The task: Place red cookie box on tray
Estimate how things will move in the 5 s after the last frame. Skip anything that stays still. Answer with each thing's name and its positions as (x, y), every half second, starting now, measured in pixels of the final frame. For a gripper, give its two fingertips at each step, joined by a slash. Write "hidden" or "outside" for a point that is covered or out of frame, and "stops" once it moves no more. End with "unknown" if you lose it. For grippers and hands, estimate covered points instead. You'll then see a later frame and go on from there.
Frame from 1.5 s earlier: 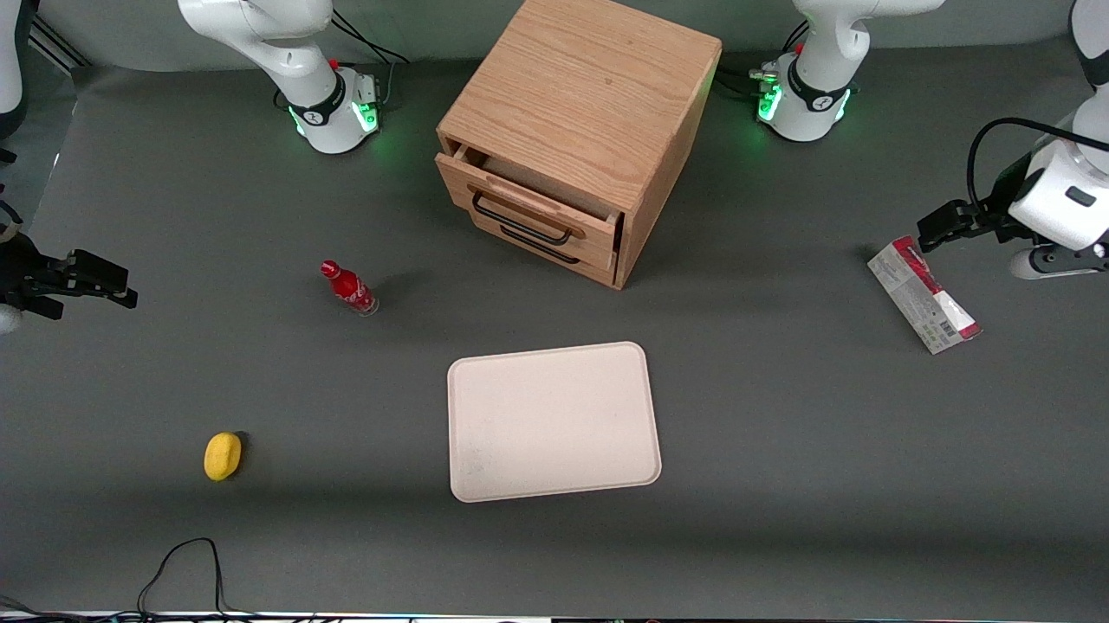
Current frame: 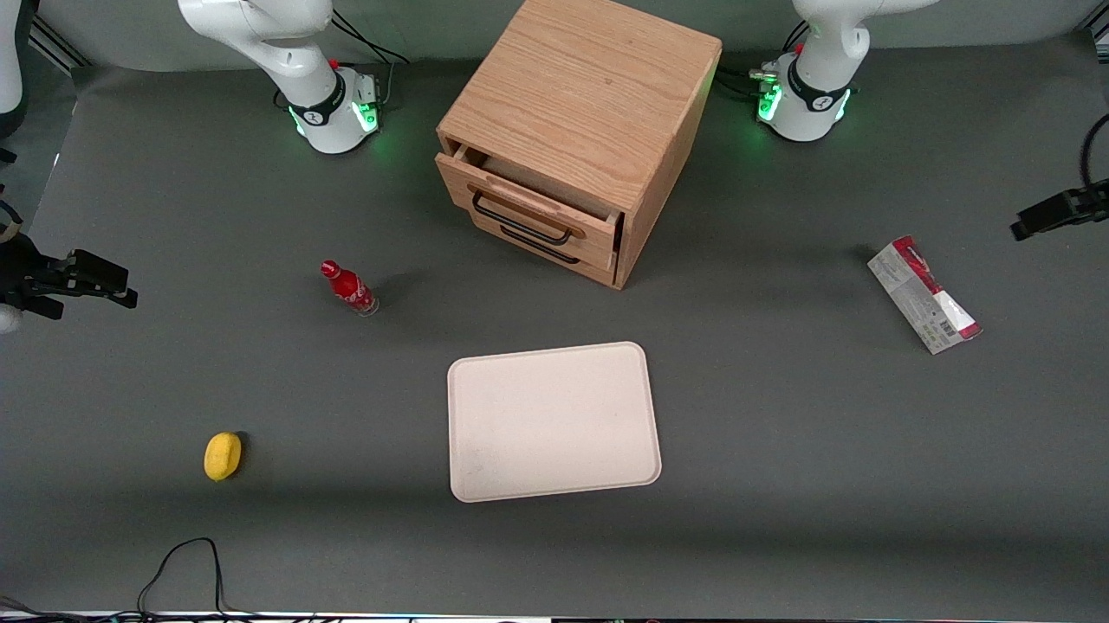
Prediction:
red and white cookie box: (924, 296) (924, 296) (924, 296) (924, 296) (924, 296) (925, 295) (927, 294) (955, 280) (1022, 212) (900, 262) (747, 331)
gripper: (1017, 233)/(1090, 215) outside (1081, 218)/outside (973, 279)/(1022, 250) (925, 292)/(964, 266) (908, 301)/(938, 282) (920, 294)/(924, 293) (950, 277)/(952, 276) (1009, 210)/(1012, 209) (926, 234)/(929, 233) (717, 337)/(721, 337)

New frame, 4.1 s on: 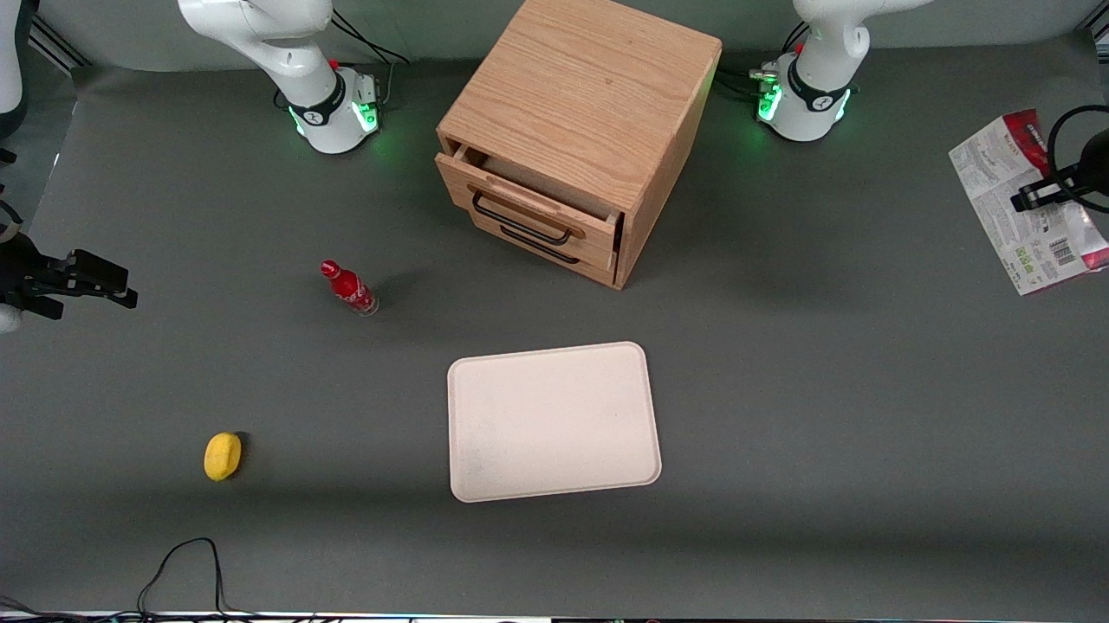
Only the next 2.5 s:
red and white cookie box: (1031, 202) (878, 272) (726, 341) (654, 377) (644, 389) (634, 401)
gripper: (1014, 205)/(1018, 204) (894, 245)/(897, 244) (697, 348)/(700, 348) (629, 383)/(631, 383) (628, 402)/(631, 401) (611, 407)/(644, 401)

